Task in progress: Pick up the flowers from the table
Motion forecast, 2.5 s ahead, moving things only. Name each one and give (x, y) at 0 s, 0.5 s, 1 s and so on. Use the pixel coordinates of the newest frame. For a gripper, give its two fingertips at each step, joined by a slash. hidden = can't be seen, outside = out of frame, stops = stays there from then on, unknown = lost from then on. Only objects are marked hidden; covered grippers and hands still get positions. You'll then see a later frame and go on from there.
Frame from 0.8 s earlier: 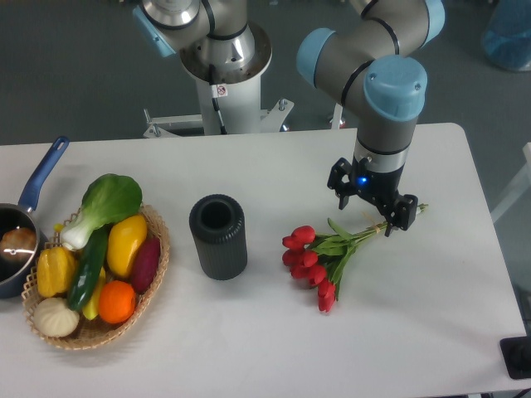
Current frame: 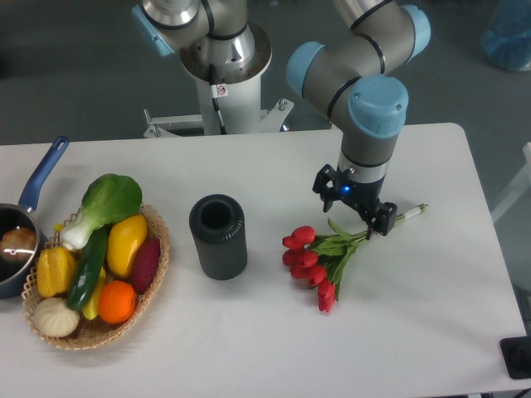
bouquet of red tulips: (337, 251) (337, 251) (337, 251) (339, 250) (352, 244) (382, 240)
gripper: (367, 235)/(328, 209) (358, 240)/(323, 213) (353, 253)/(322, 224) (339, 258)/(329, 249) (351, 248)/(347, 245) (385, 243)/(381, 240)

